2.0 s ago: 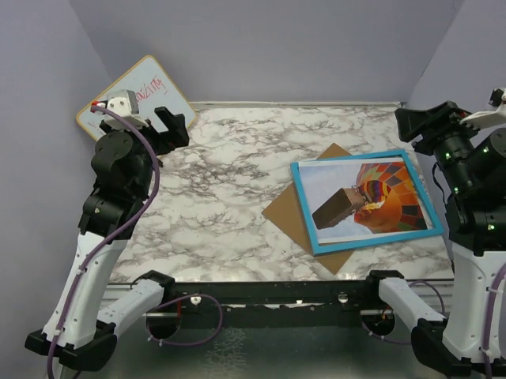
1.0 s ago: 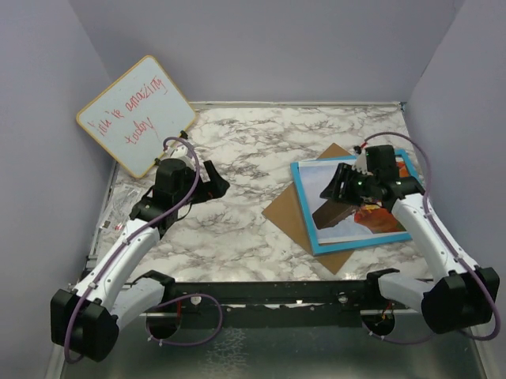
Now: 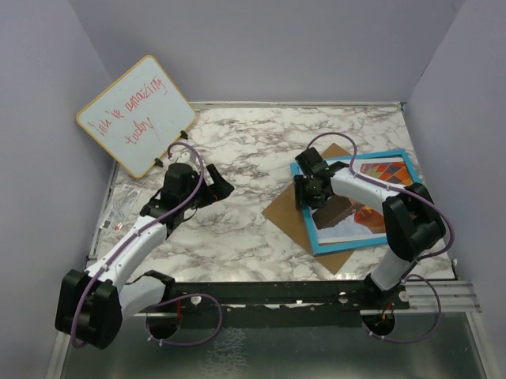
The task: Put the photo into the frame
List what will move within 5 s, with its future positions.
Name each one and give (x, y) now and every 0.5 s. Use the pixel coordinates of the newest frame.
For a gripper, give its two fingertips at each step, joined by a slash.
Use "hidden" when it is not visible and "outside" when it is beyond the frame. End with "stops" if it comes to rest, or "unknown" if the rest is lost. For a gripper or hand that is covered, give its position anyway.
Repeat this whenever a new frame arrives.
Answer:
blue wooden picture frame: (362, 197) (361, 194) (355, 189) (349, 183) (346, 177) (349, 168) (342, 162) (338, 157) (338, 159) (362, 137) (344, 130)
hot-air balloon photo: (361, 198) (361, 198) (357, 199) (351, 199) stops
clear plastic sheet: (361, 198) (361, 198) (357, 199) (351, 199) stops
robot's left gripper: (212, 195)/(233, 188) (211, 196)/(232, 188) (223, 186)/(242, 177) (272, 175)/(289, 167) (290, 169)/(292, 167) (297, 153)/(299, 151) (295, 134)/(298, 133) (290, 137)/(293, 137) (290, 142)/(293, 143) (277, 134)/(294, 141) (249, 108)/(271, 114)
robot's right gripper: (298, 208)/(312, 207) (303, 203)/(306, 202) (298, 183)/(300, 183) (293, 190)/(296, 190) (292, 190)/(295, 189) (299, 176)/(319, 177) (324, 133)/(345, 150) (348, 95)/(355, 121) (342, 99)/(342, 107) (363, 84)/(363, 90) (345, 72)/(346, 76)

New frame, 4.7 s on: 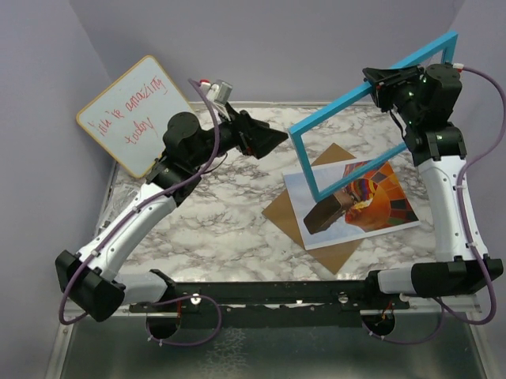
blue wooden picture frame: (372, 129) (325, 131) (279, 133) (248, 140) (239, 157) (240, 169) (248, 171) (249, 174) (246, 175) (236, 177) (235, 177)
robot's left gripper: (269, 123)/(286, 132) (233, 101)/(260, 100) (205, 140)/(228, 127) (190, 148)/(212, 134) (192, 161)/(213, 149) (188, 170)/(211, 161) (191, 171)/(213, 165) (192, 169)/(213, 164) (195, 167)/(205, 164) (186, 162)/(194, 161) (182, 159)/(197, 156)
robot's right gripper: (365, 72)/(366, 77) (328, 75)/(329, 79) (267, 85)/(268, 89) (224, 97)/(224, 101) (241, 119)/(240, 123) (265, 137)/(264, 148) (270, 146)/(273, 159) (277, 155)/(288, 168) (282, 159)/(294, 169) (284, 161)/(295, 169) (315, 165)/(330, 175)

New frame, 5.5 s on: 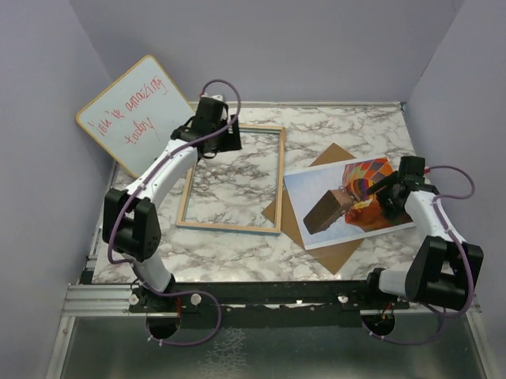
hot-air balloon photo: (348, 200) (348, 200) (348, 199) (349, 191) (351, 185) (353, 182) (350, 183) stops
brown backing board: (334, 206) (334, 206) (334, 206) (334, 200) (335, 196) (335, 193) stops
clear plastic sheet: (348, 200) (348, 200) (348, 199) (349, 191) (351, 185) (353, 182) (350, 183) stops
robot's left gripper: (218, 147)/(240, 145) (303, 187)/(318, 189) (307, 192)/(321, 194) (307, 184)/(320, 187) (306, 179)/(320, 181) (307, 178)/(319, 180) (306, 176)/(324, 180) (301, 173)/(319, 175) (305, 174)/(323, 177) (308, 178)/(320, 180) (307, 177)/(318, 180)
robot's right gripper: (370, 195)/(382, 213) (396, 218)/(402, 240) (395, 221)/(399, 245) (384, 209)/(387, 231) (376, 206)/(377, 217) (378, 207)/(378, 208) (395, 202)/(395, 202) (388, 211)/(391, 224) (375, 217)/(377, 232) (374, 211)/(375, 222) (375, 206)/(375, 209)

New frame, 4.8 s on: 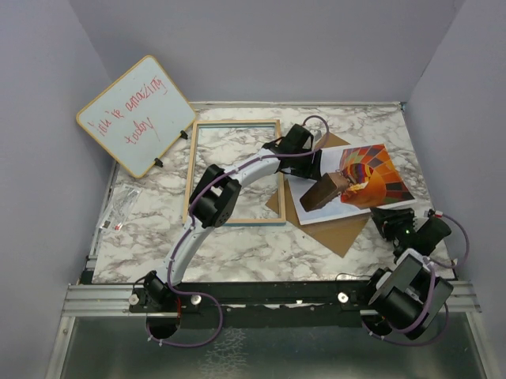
robot's left gripper: (307, 178)/(319, 180) (307, 177)/(318, 179) (305, 174)/(324, 179) (299, 172)/(320, 177) (302, 174)/(321, 179) (304, 176)/(320, 180) (303, 176)/(316, 180) (305, 174)/(318, 177) (308, 169)/(321, 172) (307, 168)/(320, 170) (302, 166)/(320, 169)
robot's right gripper: (373, 208)/(373, 214) (374, 208)/(374, 208) (384, 202)/(384, 202) (392, 202)/(392, 203) (375, 221)/(377, 235) (374, 211)/(375, 220) (372, 204)/(372, 208) (367, 200)/(368, 203) (357, 198)/(359, 202) (355, 201)/(355, 201) (356, 204)/(356, 204)

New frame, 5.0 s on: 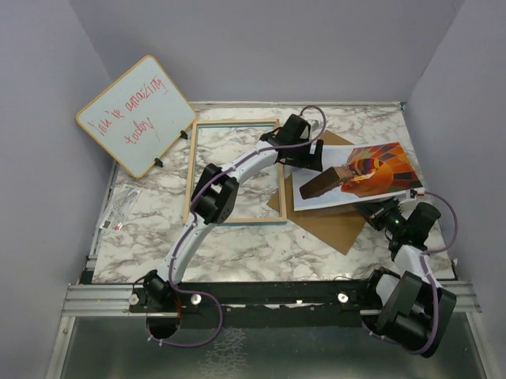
hot-air balloon photo: (353, 175) (353, 174) (352, 173) (351, 173) (350, 172) (350, 172) (350, 170) (350, 169) (348, 165) stops
clear plastic sheet: (353, 178) (353, 178) (352, 177) (352, 177) (351, 176) (351, 176) (351, 174) (351, 173) (349, 170) (348, 168) (347, 166)
robot's left gripper: (301, 166)/(320, 169) (297, 171)/(316, 178) (326, 198)/(332, 212) (340, 208)/(343, 222) (337, 203)/(340, 215) (335, 205)/(336, 207) (338, 203)/(338, 206) (338, 206)/(339, 207) (346, 204)/(346, 204) (350, 207)/(350, 207) (356, 192)/(356, 192)
robot's right gripper: (356, 204)/(356, 204) (357, 208)/(357, 209) (361, 207)/(361, 207) (363, 204)/(363, 204) (364, 202)/(364, 202) (364, 200)/(364, 200) (365, 197)/(365, 197) (364, 198)/(364, 198) (368, 188)/(366, 204) (380, 184)/(380, 206) (401, 169)/(405, 192)

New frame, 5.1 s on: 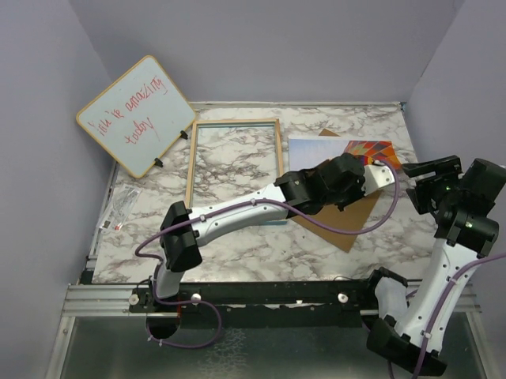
hot-air balloon photo: (345, 163) (345, 163) (343, 160) (342, 159) stops
clear plastic sheet: (347, 166) (347, 164) (345, 163) (345, 162) (344, 162) (344, 162) (345, 162) (345, 162) (345, 162) (346, 160) (345, 147)
robot's left gripper: (355, 190)/(355, 190) (346, 189)/(346, 189) (341, 191)/(341, 191) (340, 192)/(340, 192) (340, 192)/(340, 192) (343, 195)/(343, 195) (342, 192)/(348, 210) (347, 204)/(350, 218) (347, 203)/(347, 203) (339, 176)/(339, 176) (309, 138)/(309, 138)
robot's right gripper: (405, 165)/(409, 188) (405, 151)/(416, 167) (401, 171)/(412, 193) (392, 172)/(398, 195) (388, 162)/(391, 184) (384, 180)/(385, 189) (386, 186)/(386, 186) (388, 187)/(388, 187) (388, 176)/(390, 195) (406, 135)/(410, 158) (412, 89)/(425, 98)

